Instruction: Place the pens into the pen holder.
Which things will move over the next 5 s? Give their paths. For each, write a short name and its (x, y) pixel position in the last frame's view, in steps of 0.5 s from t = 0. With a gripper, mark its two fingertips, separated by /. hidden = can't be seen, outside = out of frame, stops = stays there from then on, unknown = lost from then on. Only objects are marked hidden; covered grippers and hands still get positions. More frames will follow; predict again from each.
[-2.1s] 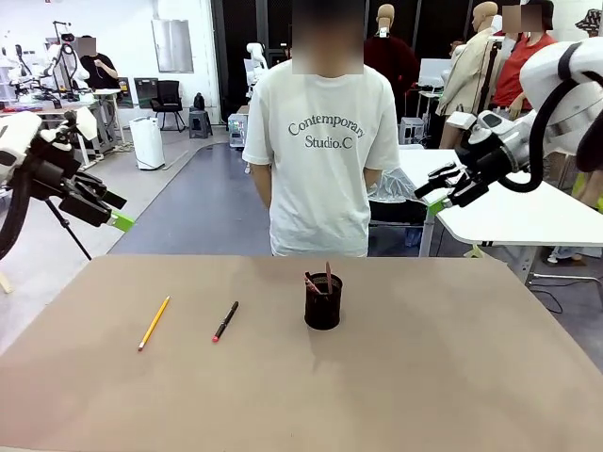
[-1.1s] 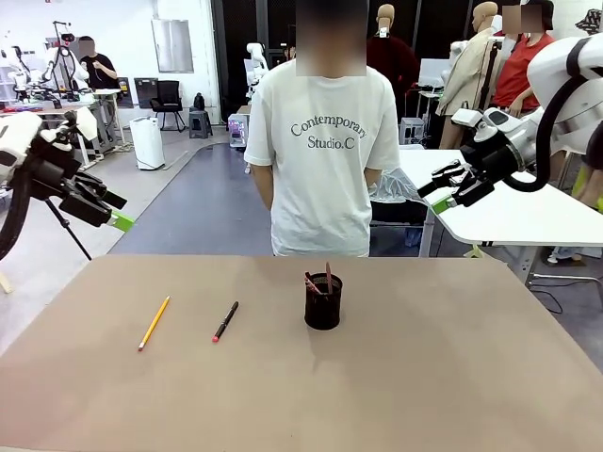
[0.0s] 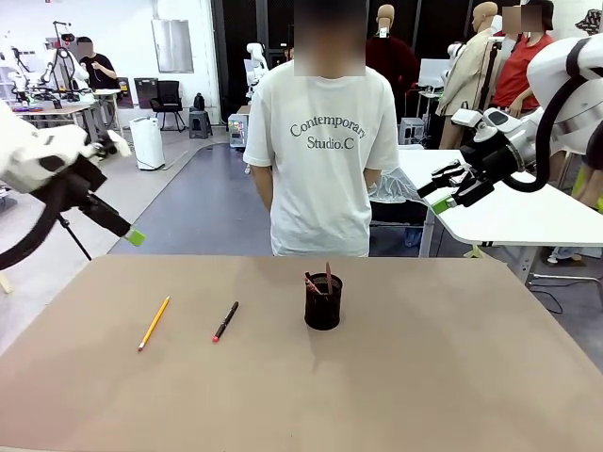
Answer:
robot's left gripper: (138, 240)/(123, 224) (160, 262)/(127, 252) (165, 266)/(133, 255) (178, 277)/(143, 268) (208, 295)/(174, 285) (238, 316)/(204, 305) (242, 319)/(208, 308) (242, 319)/(208, 309) (243, 313)/(210, 304) (245, 316)/(214, 307) (238, 319)/(223, 315)

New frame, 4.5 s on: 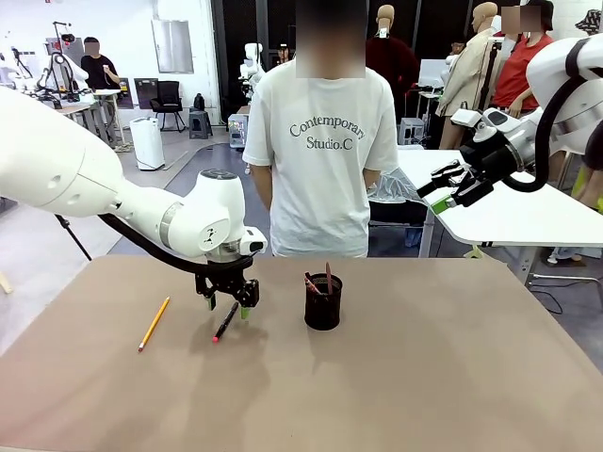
black pen with red ends: (225, 322) (228, 322) (231, 322) (249, 307) (259, 280) (269, 252) (267, 252) (271, 246) (280, 237) (298, 240) (316, 252)
robot's left gripper: (245, 316)/(214, 307) (238, 319)/(223, 315) (234, 318)/(230, 317) (255, 303)/(251, 303) (289, 266)/(286, 266) (276, 245)/(276, 243) (264, 261)/(264, 258) (273, 247)/(274, 245) (282, 233)/(283, 231) (301, 236)/(301, 233) (319, 249)/(319, 246)

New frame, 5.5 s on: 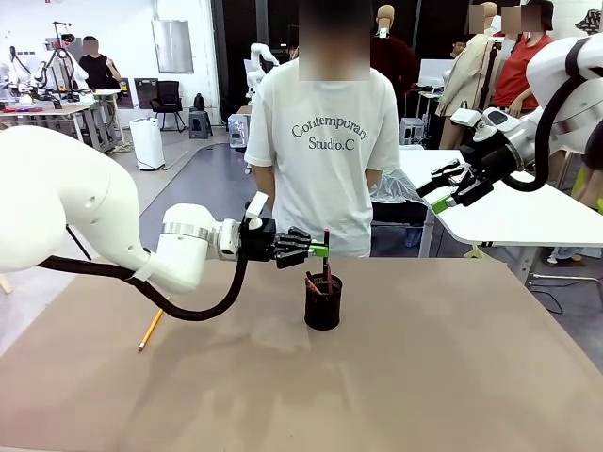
black pen with red ends: (325, 254) (328, 287) stops
robot's left gripper: (328, 252)/(328, 249) (327, 255)/(329, 246) (322, 260)/(327, 241) (322, 262)/(328, 242) (322, 263)/(328, 242) (301, 254)/(309, 234) (269, 258)/(269, 240) (214, 281)/(200, 263) (179, 278)/(152, 261) (162, 288)/(131, 274) (165, 288)/(134, 274)

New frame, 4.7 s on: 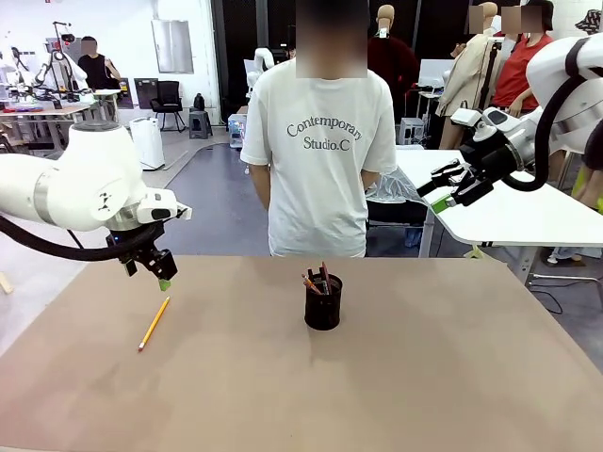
yellow pencil: (154, 324) (154, 324) (154, 324) (154, 324) (154, 324) (154, 324) (154, 324) (155, 325) (168, 317) (187, 290) (191, 268)
robot's left gripper: (164, 288)/(134, 274) (165, 290)/(132, 279) (167, 296)/(133, 289) (167, 309)/(134, 303) (175, 311)/(141, 307) (182, 311)/(149, 307) (179, 309)/(158, 307) (167, 311)/(162, 310) (181, 307)/(178, 307) (205, 275)/(204, 275) (208, 237)/(208, 237)

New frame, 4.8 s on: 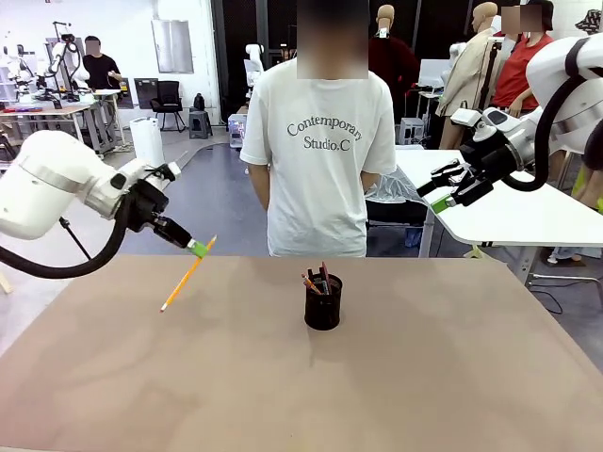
yellow pencil: (188, 274) (195, 260) (202, 246) (209, 233) (254, 230) (300, 228) (312, 228) (317, 239) (318, 260) (315, 289) (315, 290)
robot's left gripper: (205, 254)/(205, 254) (212, 217)/(212, 216) (208, 211)/(209, 210) (214, 213)/(214, 212) (262, 223)/(263, 221) (300, 213)/(300, 211) (312, 210)/(313, 208) (317, 225)/(318, 223) (318, 231)/(320, 229) (317, 236)/(324, 226) (309, 241)/(323, 221)

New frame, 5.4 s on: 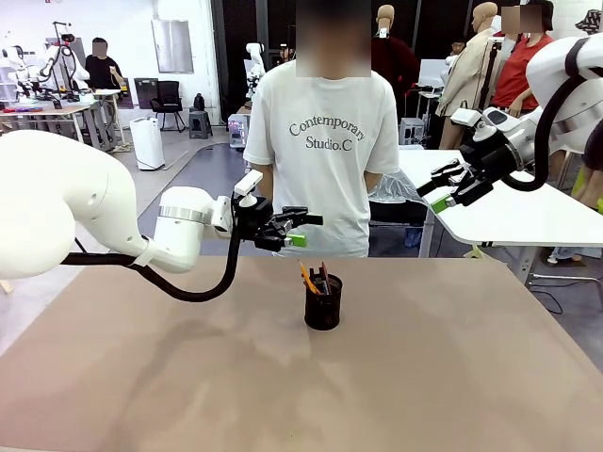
robot's left gripper: (308, 242)/(323, 220) (308, 243)/(324, 222) (306, 238)/(320, 218) (276, 238)/(290, 221) (231, 241)/(243, 221) (192, 237)/(206, 215) (183, 229)/(194, 207) stops

